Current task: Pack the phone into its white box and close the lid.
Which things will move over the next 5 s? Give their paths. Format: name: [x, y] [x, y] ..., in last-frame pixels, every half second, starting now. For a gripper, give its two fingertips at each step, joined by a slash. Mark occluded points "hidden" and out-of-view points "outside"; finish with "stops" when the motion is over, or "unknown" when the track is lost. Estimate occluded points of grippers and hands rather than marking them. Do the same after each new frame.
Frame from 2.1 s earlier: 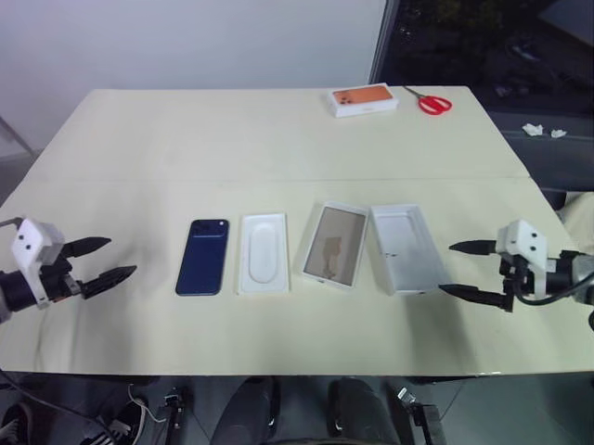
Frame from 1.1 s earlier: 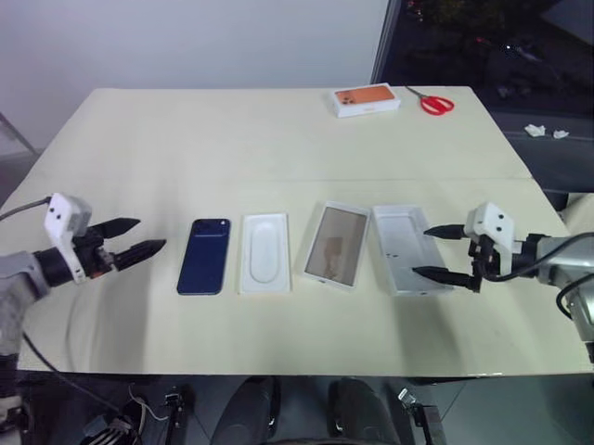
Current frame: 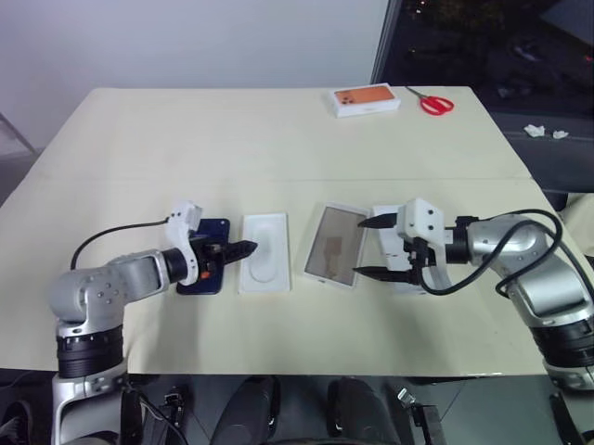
white insert tray: [264, 253] [264, 253] [271, 254] [267, 248] [261, 238] [258, 228] [270, 221] [290, 233] [303, 238] stops
white box base with brown interior: [336, 245] [336, 245] [336, 245] [333, 244] [330, 243] [324, 241] [308, 239] stops
left gripper: [252, 248]/[258, 244] [263, 249]/[270, 244] [258, 250]/[262, 248] [253, 243]/[256, 241] [246, 233]/[249, 231] [243, 223]/[246, 220] [255, 217]/[258, 214] [274, 228]/[278, 225] [289, 233]/[291, 231] [294, 228]/[302, 222] [286, 215]/[293, 210]
right gripper: [356, 224]/[352, 269] [355, 223]/[350, 268] [356, 222]/[350, 267] [345, 239]/[339, 272] [331, 259]/[326, 277] [315, 274]/[311, 283] [302, 265]/[300, 284] [335, 241]/[330, 277] [344, 237]/[338, 273] [338, 234]/[331, 269] [330, 219]/[320, 254]

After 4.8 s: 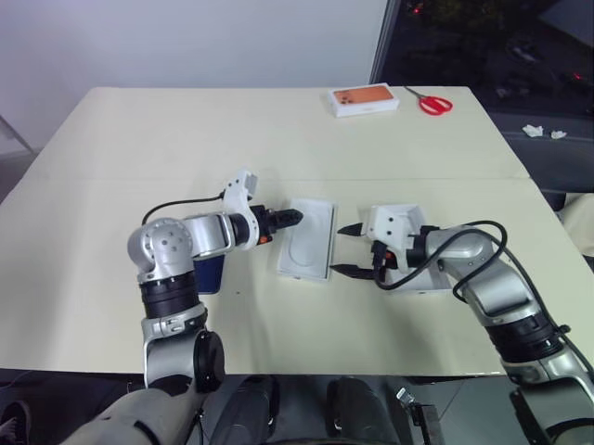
white insert tray: [307, 238] [301, 236] [301, 236] [301, 237] [300, 237] [298, 237] [293, 237] [294, 238] [298, 240] stops
white box base with brown interior: [307, 240] [301, 239] [301, 239] [301, 239] [300, 239] [298, 239] [293, 239] [294, 240] [298, 242] stops
white box lid with blue phone picture: [409, 249] [403, 247] [403, 247] [403, 247] [403, 247] [401, 246] [398, 245] [398, 245] [401, 248] stops
left gripper: [296, 221]/[303, 215] [272, 206]/[278, 203] [224, 203]/[244, 219] [225, 204]/[246, 221] [224, 205]/[245, 222] [219, 211]/[240, 226] [181, 248]/[196, 254] [174, 256]/[181, 255] [182, 259]/[191, 251] [200, 261]/[210, 252] [206, 264]/[213, 259]
right gripper: [336, 232]/[329, 267] [322, 200]/[308, 234] [289, 229]/[284, 233] [297, 237]/[294, 240] [308, 218]/[304, 221] [320, 212]/[317, 214] [258, 222]/[254, 225] [233, 244]/[231, 247] [219, 254]/[216, 258] stops

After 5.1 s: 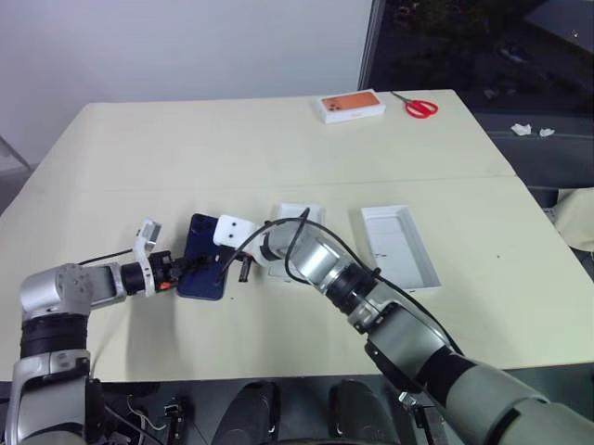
dark blue phone: [205, 258] [203, 261] [199, 260] [198, 252] [198, 240] [198, 239] [198, 239] [197, 237] [199, 235] [202, 235] [207, 238]
white insert tray: [297, 241] [297, 241] [295, 241] [298, 240] [297, 239] [297, 248] [297, 256] [298, 263] [299, 264] [299, 264] [297, 259]
white box base with brown interior: [297, 243] [297, 243] [295, 243] [298, 241] [297, 241] [297, 247] [297, 254] [298, 259] stops
left gripper: [206, 264]/[212, 261] [208, 266]/[212, 263] [205, 262]/[209, 260] [204, 254]/[208, 251] [204, 241]/[207, 238] [204, 240]/[207, 237] [204, 239]/[208, 236] [203, 238]/[207, 235] [206, 237]/[209, 234] [208, 236]/[212, 234] [213, 240]/[217, 237]
right gripper: [218, 253]/[215, 257] [226, 239]/[223, 243] [267, 227]/[264, 231] [283, 247]/[276, 275] [289, 266]/[285, 289] [291, 277]/[287, 294] [293, 288]/[290, 299] [293, 284]/[291, 296] [288, 260]/[285, 280] [287, 267]/[284, 274] [282, 259]/[279, 262]

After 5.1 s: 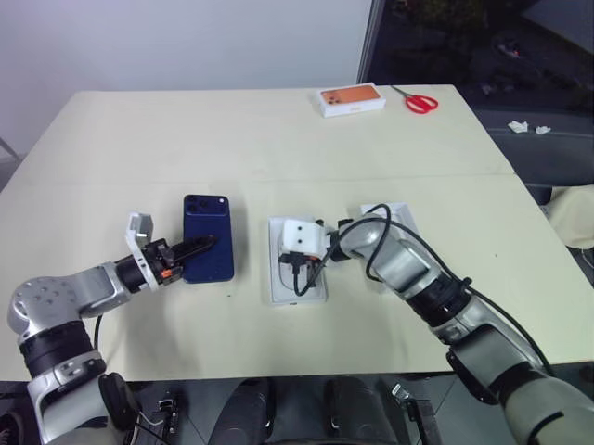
dark blue phone: [208, 238] [233, 239] [279, 245] [287, 253] [289, 254] [295, 257] [296, 258] [314, 258] [342, 257] [364, 256] [363, 255]
white insert tray: [297, 258] [300, 258] [297, 258] [297, 258] [296, 258] [296, 258] [297, 258] [315, 258] [343, 257] [365, 257] [364, 256]
white box base with brown interior: [298, 260] [300, 260] [297, 260] [297, 260] [296, 260] [296, 260] [297, 260] [315, 259] [343, 258] [365, 258] [364, 257]
white box lid with blue phone picture: [401, 247] [401, 247] [401, 247] [401, 247] [401, 247] [401, 247] [402, 247] [412, 249] [427, 254] [439, 258] [441, 256]
left gripper: [214, 241]/[218, 238] [238, 243]/[241, 240] [284, 248]/[288, 245] [293, 253]/[299, 249] [290, 255]/[301, 243] [265, 237]/[276, 227] [246, 246]/[254, 240] [264, 260]/[270, 258] [303, 259]/[307, 257] [333, 259]/[337, 257] [315, 252]/[322, 253]
right gripper: [280, 257]/[278, 260] [293, 227]/[290, 231] [342, 222]/[339, 226] [338, 226]/[334, 229] [332, 227]/[328, 231] [325, 224]/[322, 226] [329, 231]/[325, 233] [348, 241]/[344, 244] [372, 247]/[368, 251] [391, 253]/[388, 257] [395, 251]/[389, 260]

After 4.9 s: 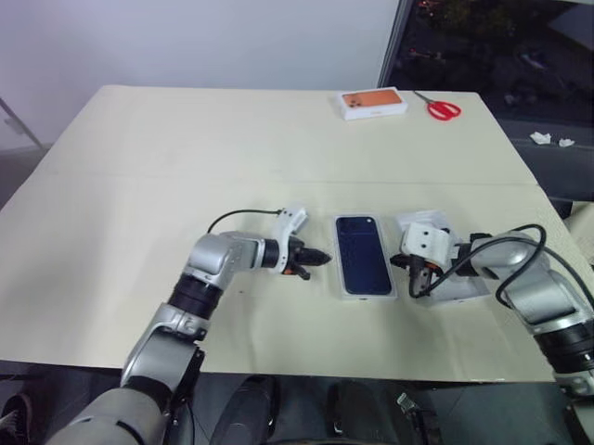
dark blue phone: [364, 256] [359, 253] [359, 253] [359, 253] [358, 253] stops
white insert tray: [365, 257] [359, 254] [359, 254] [359, 254] [358, 254] stops
white box base with brown interior: [365, 258] [359, 255] [359, 255] [359, 255] [358, 255] stops
white box lid with blue phone picture: [441, 257] [443, 253] [443, 253] [440, 252] [424, 234] [372, 179] [309, 227] [313, 233] [323, 240] [335, 247] [338, 247]
left gripper: [329, 260]/[332, 258] [261, 221]/[279, 235] [242, 228]/[262, 253] [248, 229]/[269, 255] [247, 227]/[268, 252] [242, 221]/[263, 244] [244, 220]/[264, 240] [278, 237]/[288, 247] [303, 245]/[307, 248] [305, 247]/[309, 250] [296, 251]/[300, 254]
right gripper: [393, 258]/[389, 261] [404, 226]/[390, 256] [421, 227]/[398, 258] [422, 234]/[410, 270] [409, 232]/[409, 256] [367, 199]/[359, 198] [314, 244]/[307, 240] [325, 244]/[319, 239] [351, 235]/[346, 233] [378, 211]/[363, 228] [373, 210]/[363, 233]

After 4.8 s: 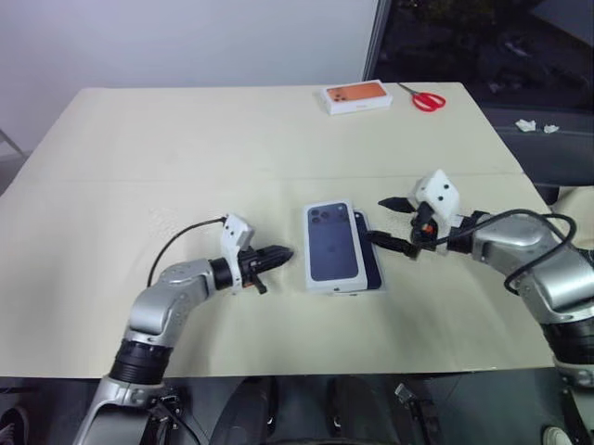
white box lid with blue phone picture: [335, 247] [342, 247] [349, 246] [353, 246] [353, 246] [352, 246] [348, 252] [350, 255] [352, 255] [355, 247] [360, 247]
left gripper: [290, 249]/[294, 252] [305, 253]/[309, 257] [315, 260]/[319, 264] [318, 263]/[322, 267] [324, 266]/[327, 269] [332, 269]/[335, 273] [319, 270]/[322, 273] [317, 268]/[321, 271] [320, 266]/[324, 269] [322, 251]/[326, 254] [327, 252]/[330, 255]
right gripper: [378, 203]/[364, 234] [367, 222]/[361, 232] [375, 225]/[371, 227] [381, 228]/[378, 230] [381, 241]/[378, 244] [382, 254]/[379, 257] [383, 252]/[380, 255] [382, 242]/[378, 245] [377, 241]/[373, 244] [382, 239]/[380, 242] [388, 243]/[386, 245]

